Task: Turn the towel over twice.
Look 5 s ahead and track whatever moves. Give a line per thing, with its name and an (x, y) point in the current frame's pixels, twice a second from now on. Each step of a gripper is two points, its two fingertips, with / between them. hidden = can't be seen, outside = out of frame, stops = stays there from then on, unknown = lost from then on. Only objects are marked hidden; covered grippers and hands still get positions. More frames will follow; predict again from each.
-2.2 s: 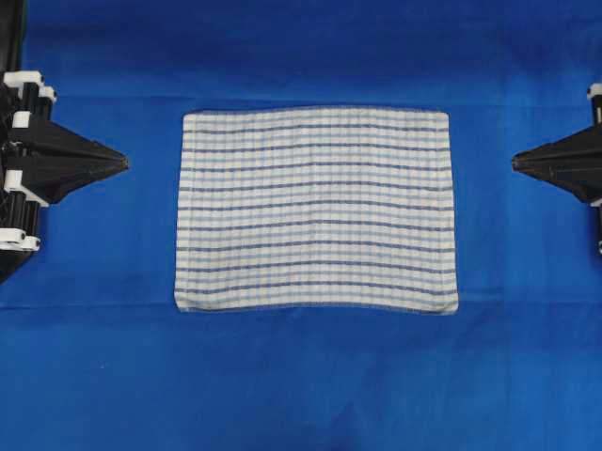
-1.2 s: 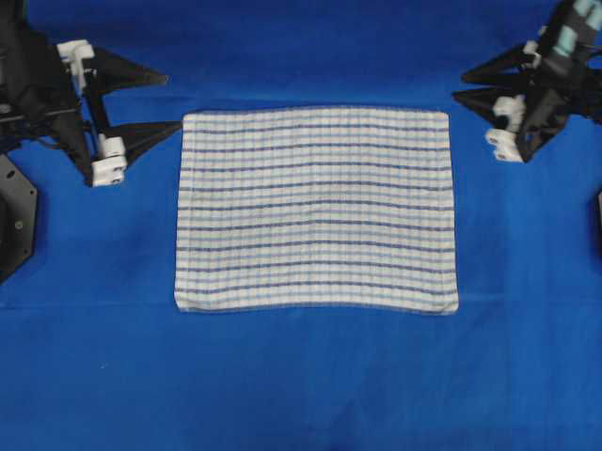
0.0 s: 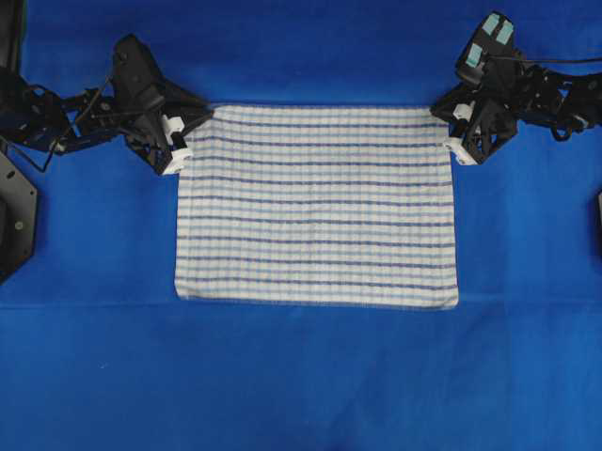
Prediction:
blue-striped white towel: (317, 205) (316, 197) (322, 97) (322, 21) (322, 16) (322, 72) (316, 142) (311, 177) (312, 182) stops
robot's left gripper: (202, 110)/(205, 117) (200, 108)/(202, 112) (199, 2)/(202, 6) outside outside (198, 101)/(200, 106) (195, 217)/(196, 222) (192, 260)/(192, 265) (197, 260)/(196, 268) (203, 241)/(194, 292) (176, 175)/(170, 233)
robot's right gripper: (435, 117)/(444, 104) (435, 100)/(444, 87) outside outside outside (463, 128)/(470, 112) (448, 232)/(453, 217) (440, 276)/(444, 260) (441, 276)/(445, 260) (438, 284)/(444, 230) (460, 201)/(466, 136)

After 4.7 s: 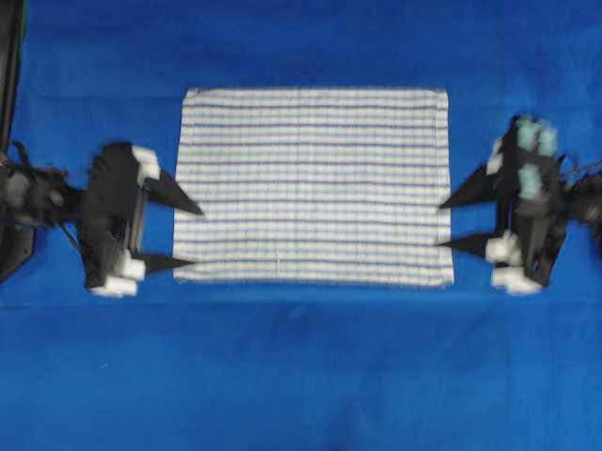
blue-striped white towel: (312, 186) (312, 186) (312, 186) (312, 186) (312, 186) (312, 186) (312, 185) (312, 184) (317, 144) (323, 93) (324, 14)
robot's left gripper: (203, 216)/(196, 270) (139, 144)/(136, 205) (102, 138)/(102, 197) (102, 138)/(102, 196) (129, 90)/(142, 143) (169, 63)/(190, 107) (195, 65)/(216, 103) (201, 86)/(204, 91) (201, 80)/(203, 84) outside outside
robot's right gripper: (440, 258)/(443, 199) (480, 173)/(488, 105) (508, 175)/(514, 112) (507, 175)/(513, 112) (469, 116)/(490, 65) (433, 96)/(461, 56) (423, 106)/(450, 70) (432, 94)/(440, 82) (429, 85)/(438, 73) outside outside

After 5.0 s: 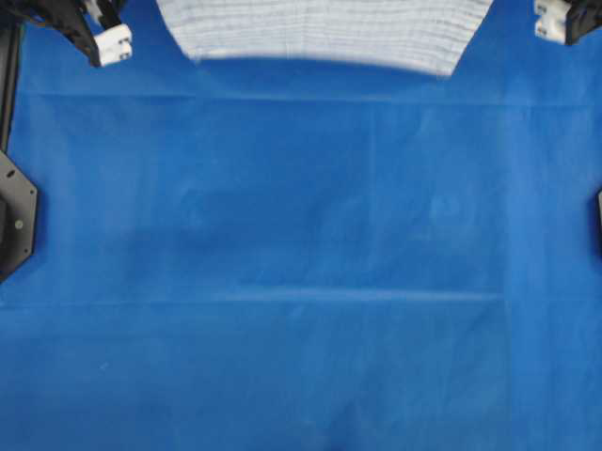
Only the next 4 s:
blue-striped white towel: (324, 13) (322, 26) (318, 107) (316, 142) (313, 178) (312, 193) stops
robot's left gripper: outside outside (188, 134)/(189, 139) (195, 255)/(195, 259) (193, 290)/(192, 294) (194, 286)/(192, 299) (210, 261)/(199, 310) (189, 152)/(184, 212) (142, 101)/(146, 162)
robot's right gripper: outside outside (463, 150)/(472, 136) (445, 254)/(453, 240) (437, 288)/(444, 273) (435, 289)/(441, 274) (424, 272)/(440, 218) (471, 179)/(490, 108) (508, 145)/(529, 76)

